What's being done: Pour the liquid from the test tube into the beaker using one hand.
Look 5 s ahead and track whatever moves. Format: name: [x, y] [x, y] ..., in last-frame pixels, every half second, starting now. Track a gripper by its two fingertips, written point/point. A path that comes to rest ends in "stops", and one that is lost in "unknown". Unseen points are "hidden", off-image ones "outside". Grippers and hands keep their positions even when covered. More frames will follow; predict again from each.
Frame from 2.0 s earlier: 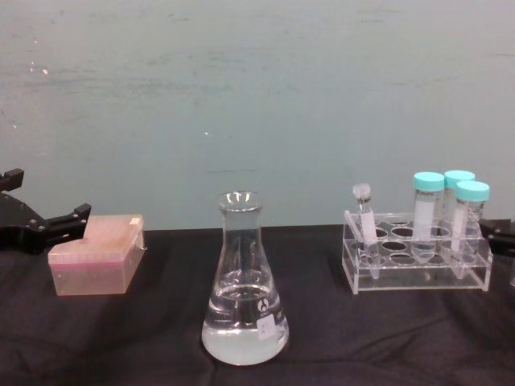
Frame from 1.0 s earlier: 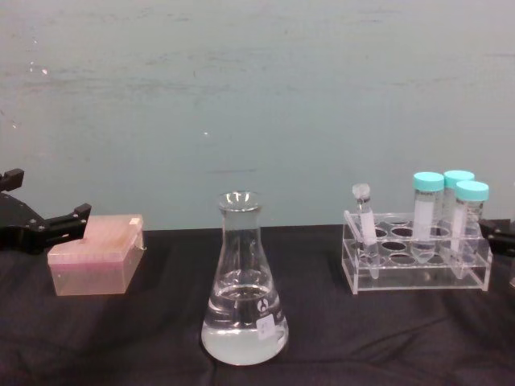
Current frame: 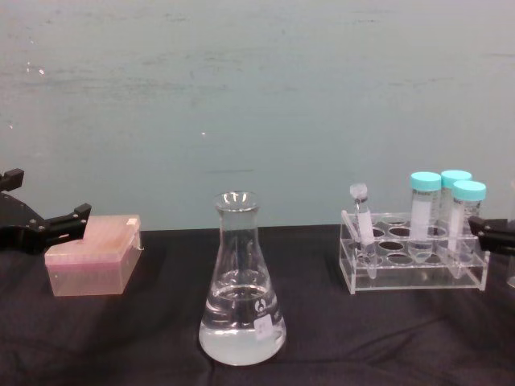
small clear test tube: [368, 230] [368, 230] [368, 230] [368, 230] [368, 230] [368, 230] [368, 231] [369, 232] [370, 233] [371, 229] [372, 218]
right gripper: [472, 224]/[513, 183] [404, 197]/[459, 158] [357, 208]/[407, 170] [334, 216]/[382, 182] [331, 219]/[376, 187] [333, 220]/[375, 191] [338, 219]/[374, 195] [346, 213]/[373, 201] [350, 211]/[373, 202] [353, 207]/[376, 198] [354, 195]/[378, 187]

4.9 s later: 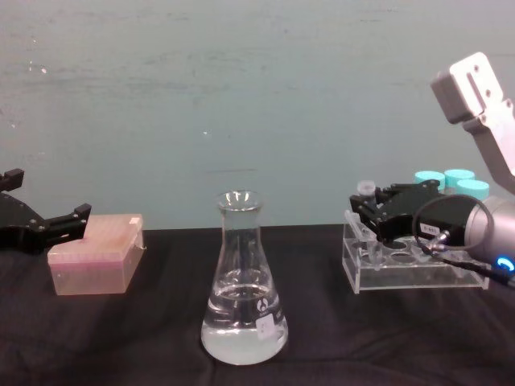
small clear test tube: [372, 224] [371, 200] [367, 167] [347, 151] [325, 151] [313, 154] [302, 155] [294, 154] [289, 152] [285, 155] [281, 159]
right gripper: [354, 202]/[377, 194] [354, 177]/[378, 169] [351, 143]/[377, 135] [326, 131]/[352, 118] [298, 140]/[318, 120] [280, 153]/[292, 130] [267, 160]/[274, 137] [258, 163]/[263, 140] [255, 164]/[258, 140] [255, 170]/[255, 146] [255, 176]/[251, 151]

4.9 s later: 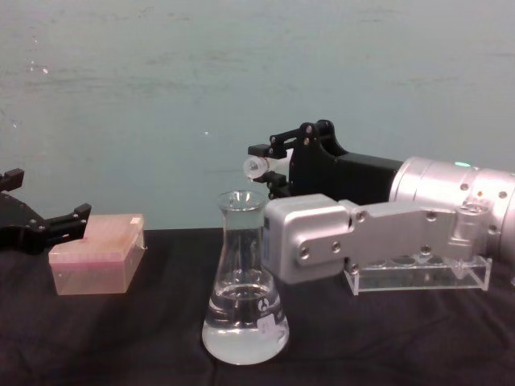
small clear test tube: [282, 158] [280, 160] [278, 161] [276, 161] [275, 161] [276, 158] [304, 136] [336, 141] [354, 151] [368, 161] [378, 171]
right gripper: [255, 176]/[252, 150] [254, 178]/[249, 153] [252, 180]/[246, 155] [251, 180]/[244, 156] [251, 181]/[242, 156] [250, 177]/[244, 152] [273, 134]/[278, 111] [312, 122]/[334, 107] [334, 128]/[359, 117] [350, 136]/[376, 127] [363, 145]/[389, 139]

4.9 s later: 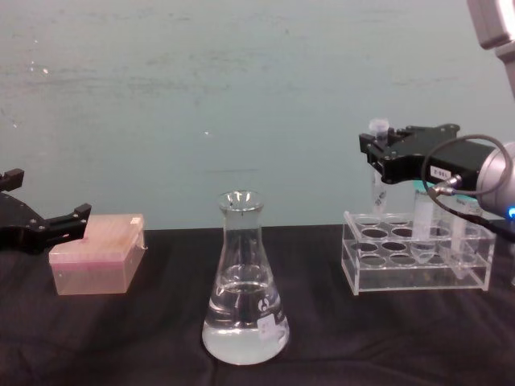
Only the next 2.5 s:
small clear test tube: [379, 168] [375, 184] [372, 200] [369, 213] [367, 222] [365, 231]
right gripper: [364, 142]/[389, 136] [361, 157]/[386, 151] [358, 172]/[383, 166] [354, 182]/[380, 176] [349, 186]/[379, 176] [344, 190]/[377, 177]

